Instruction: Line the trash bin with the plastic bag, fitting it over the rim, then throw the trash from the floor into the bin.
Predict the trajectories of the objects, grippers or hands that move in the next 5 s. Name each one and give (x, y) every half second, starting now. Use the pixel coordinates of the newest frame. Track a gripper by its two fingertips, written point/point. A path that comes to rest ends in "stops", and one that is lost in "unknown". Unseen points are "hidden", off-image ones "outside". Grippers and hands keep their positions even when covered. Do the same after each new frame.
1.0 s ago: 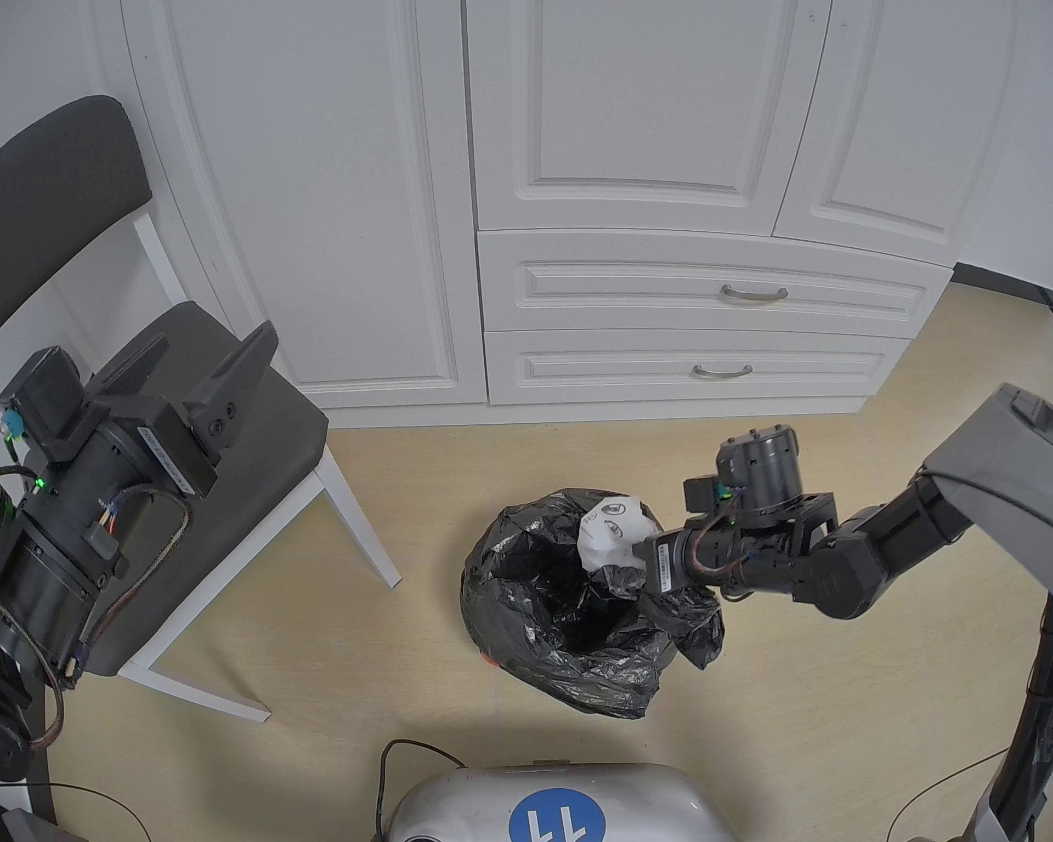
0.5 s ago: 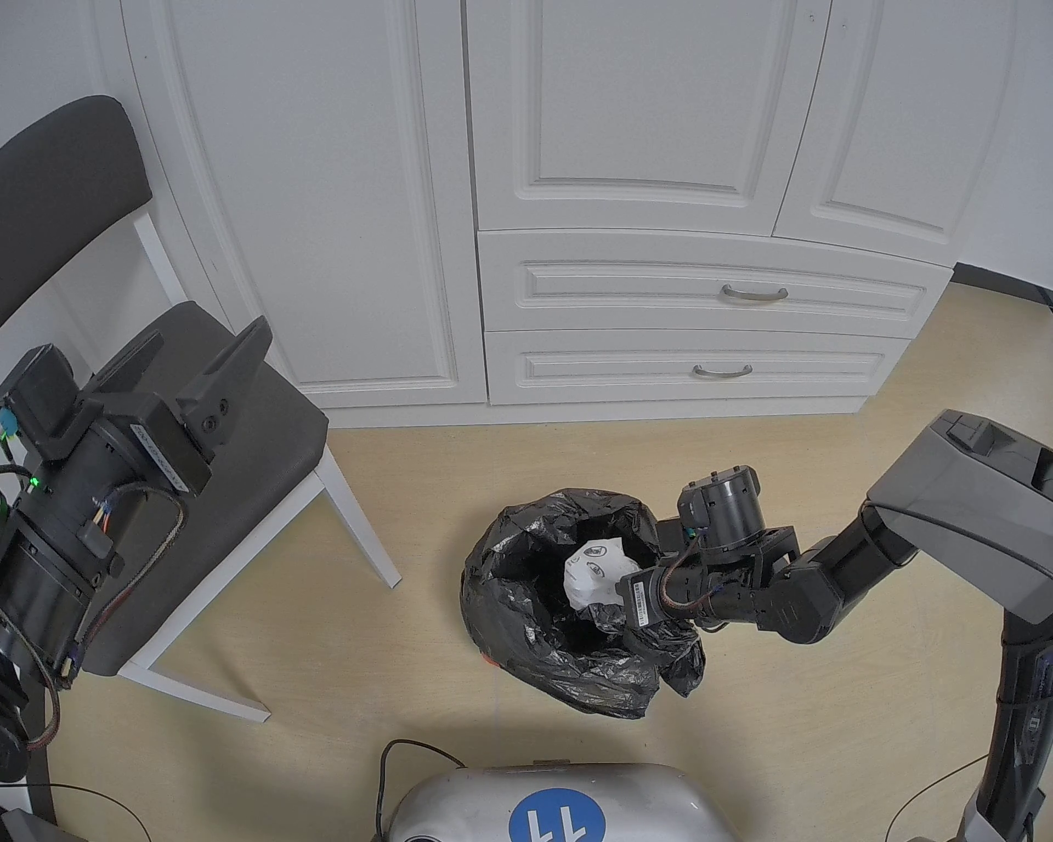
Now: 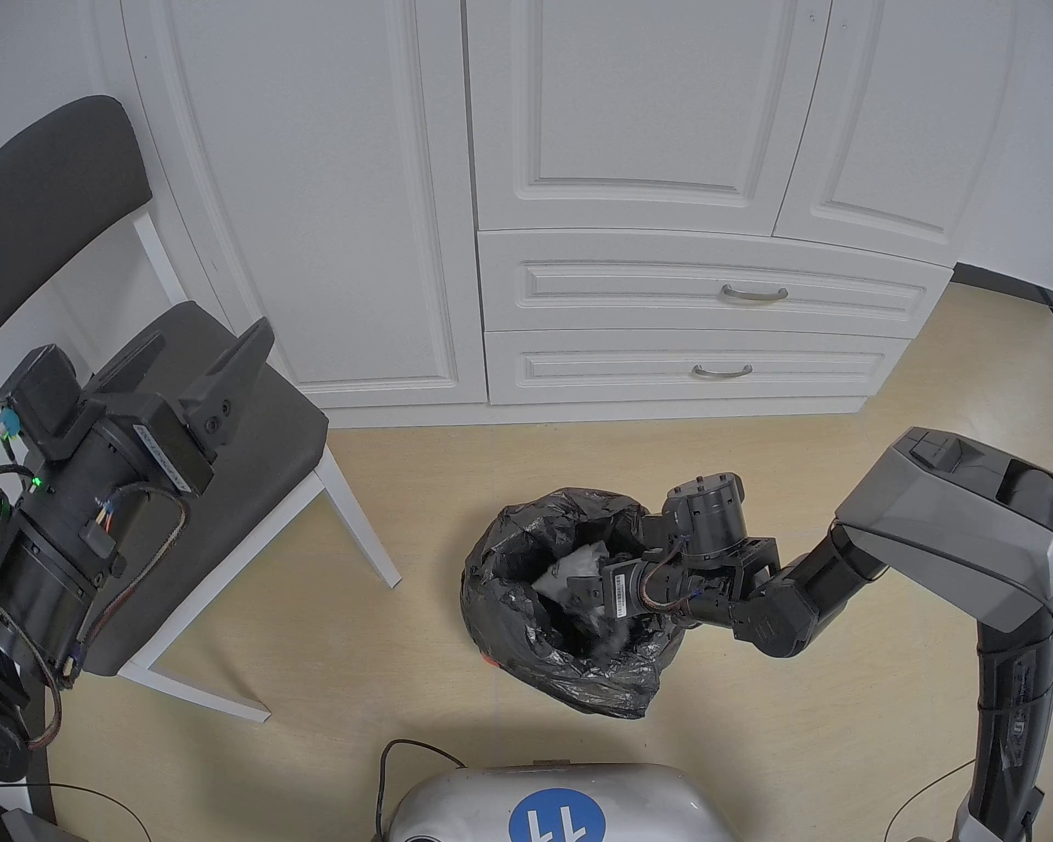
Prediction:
crumpled black plastic trash: (605, 622) (579, 613) stops
robot's left gripper: (161, 342)/(262, 331) (161, 343)/(263, 332) (140, 352)/(243, 354) (4, 322)/(96, 321) outside outside outside (16, 697)/(80, 714) (42, 707)/(117, 742) stops
robot's right gripper: (573, 581)/(634, 566) (575, 557)/(647, 540) (701, 487)/(776, 452) (920, 313)/(984, 323) outside outside outside outside (1007, 688)/outside (993, 703)/(1046, 669) (978, 719)/(1033, 677)

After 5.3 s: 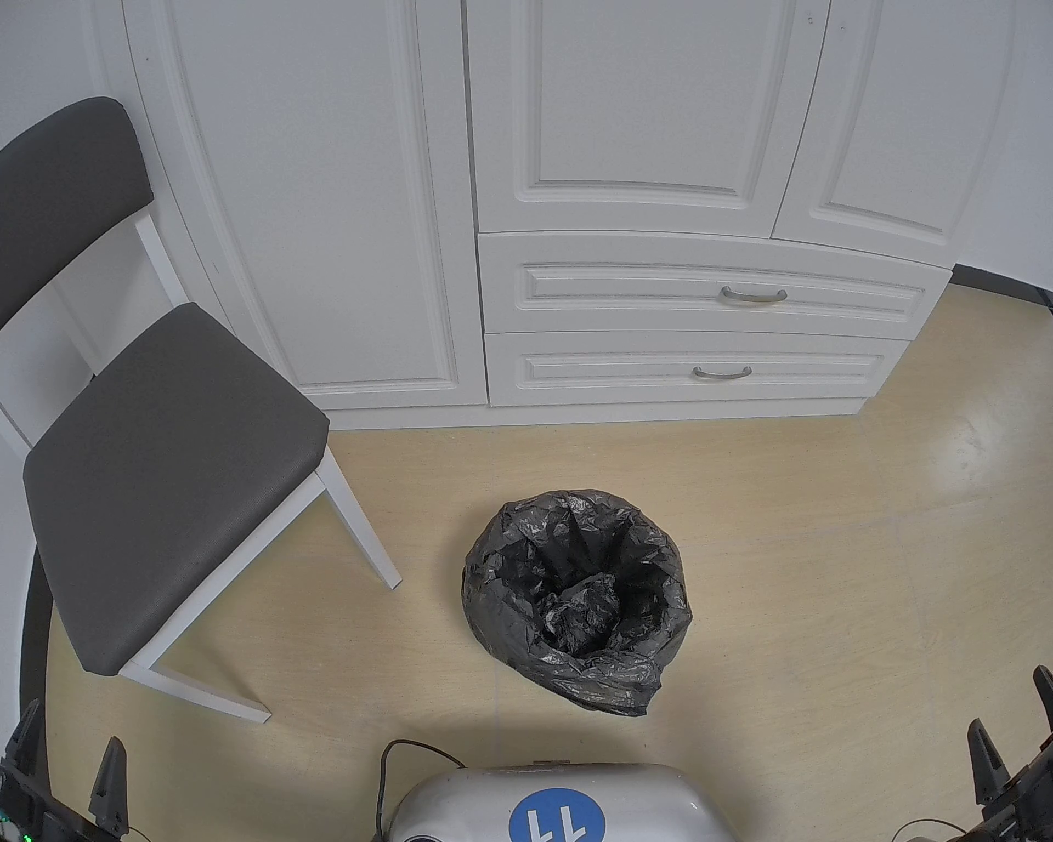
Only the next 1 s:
robot's right gripper: (975, 723)/(1036, 673) (989, 707)/(1043, 669) (972, 725)/(1030, 686)

